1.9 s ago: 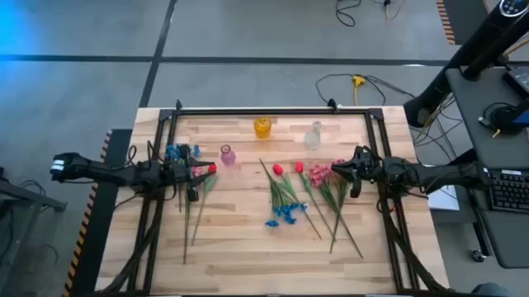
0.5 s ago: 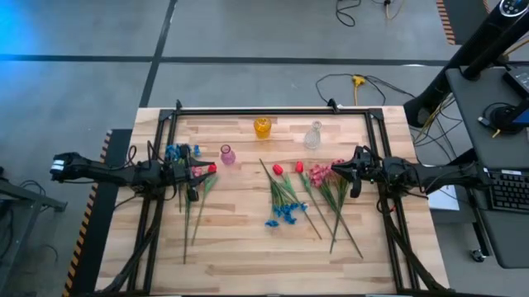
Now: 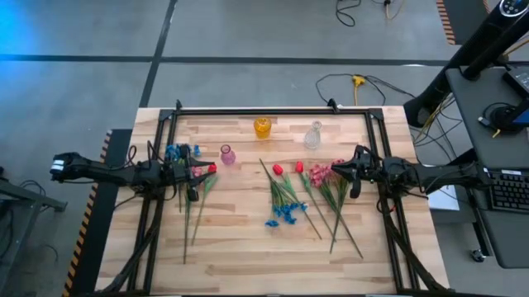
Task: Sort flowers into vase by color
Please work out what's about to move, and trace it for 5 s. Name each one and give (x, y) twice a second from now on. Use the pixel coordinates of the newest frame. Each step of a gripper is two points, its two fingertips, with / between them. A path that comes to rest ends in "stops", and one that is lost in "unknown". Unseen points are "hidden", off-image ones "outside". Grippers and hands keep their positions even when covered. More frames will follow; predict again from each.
red tulip: (204, 200) (204, 200) (204, 200) (204, 200) (204, 200) (204, 200) (204, 200) (204, 200) (204, 200) (207, 200) (215, 185)
robot's left gripper: (215, 165)/(216, 172) (212, 161)/(212, 165) (212, 160)/(212, 163) (215, 174)/(217, 176) (212, 192)/(215, 194) (197, 197)/(204, 201) (199, 198)/(207, 202) (200, 198)/(207, 202) (200, 197)/(206, 200) (206, 199)/(207, 199) (212, 200)/(212, 200)
robot's right gripper: (330, 170)/(330, 169) (330, 170)/(330, 169) (330, 166)/(330, 165) (331, 165)/(331, 165) (331, 165)/(331, 165) (331, 164)/(331, 163) (332, 162)/(332, 161) (322, 162)/(323, 161) stops

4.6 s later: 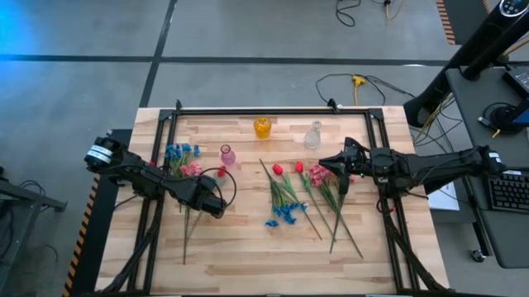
red tulip: (207, 200) (217, 182) (227, 164) (230, 144) (224, 125) (218, 119) (221, 119) (223, 121) (222, 119) (218, 117) (213, 119)
robot's left gripper: (206, 199)/(206, 199) (214, 199)/(214, 199) (231, 170)/(231, 170) (233, 145)/(233, 145) (228, 129)/(228, 129) (219, 122)/(219, 122) (223, 123)/(223, 123) (225, 125)/(225, 125) (223, 123)/(223, 123) (221, 121)/(221, 121) (216, 123)/(216, 123)

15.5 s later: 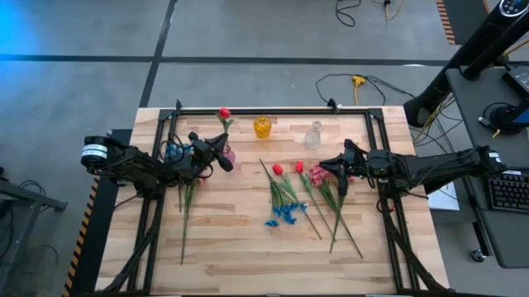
blue flower bunch: (280, 198) (280, 198) (280, 198) (280, 198) (280, 198) (280, 198) (280, 198) (280, 198) (286, 199) (295, 200) (308, 203)
robot's left gripper: (227, 134)/(227, 134) (225, 133)/(230, 137) (215, 136)/(221, 141) (218, 149)/(223, 155) (228, 153)/(233, 159) (232, 158)/(235, 166) (226, 156)/(229, 163) (224, 153)/(227, 160) (228, 156)/(231, 164) (241, 164)/(243, 172) (260, 178)/(262, 185)
robot's right gripper: (319, 164)/(319, 163) (319, 164)/(319, 163) (319, 165)/(319, 164) (311, 167)/(311, 166) (310, 169)/(310, 168) (293, 178)/(296, 174) (277, 184)/(283, 176) (268, 190)/(274, 182) (271, 189)/(275, 184) (277, 191)/(278, 190) (292, 196)/(292, 195)

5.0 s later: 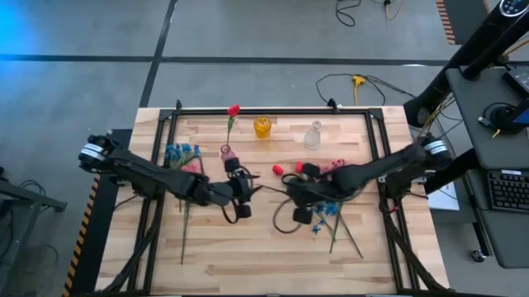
blue flower bunch: (308, 203) (316, 207) (315, 206) (315, 206) (316, 206) (316, 206) (315, 201) (312, 178) (299, 155) (293, 145) (293, 143)
robot's left gripper: (260, 178)/(262, 185) (274, 185)/(275, 196) (277, 186)/(278, 194) (277, 189)/(278, 191) (279, 192)/(279, 200) (279, 193)/(279, 197) (279, 195)/(279, 195) (276, 186)/(276, 186) (256, 162)/(256, 162) (251, 167)/(251, 167) (252, 167)/(252, 167)
robot's right gripper: (292, 196)/(292, 195) (304, 201)/(304, 200) (300, 202)/(300, 201) (302, 202)/(302, 201) (302, 202)/(302, 201) (302, 202)/(302, 201) (301, 202)/(302, 200) (301, 195)/(302, 184) (292, 195)/(293, 184) (277, 174)/(279, 165) (261, 170)/(263, 156)

